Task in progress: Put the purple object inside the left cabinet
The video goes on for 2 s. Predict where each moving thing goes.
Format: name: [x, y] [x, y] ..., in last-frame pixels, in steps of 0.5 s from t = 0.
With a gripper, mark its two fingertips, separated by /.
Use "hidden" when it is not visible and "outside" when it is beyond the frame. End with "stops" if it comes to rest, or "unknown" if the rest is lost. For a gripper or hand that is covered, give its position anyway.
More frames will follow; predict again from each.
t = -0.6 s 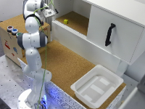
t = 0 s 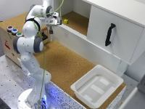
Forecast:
gripper: [53, 29]/[50, 29] [61, 32]/[59, 32] [67, 28]/[65, 27] [71, 26]/[69, 25] [74, 24]/[71, 23]

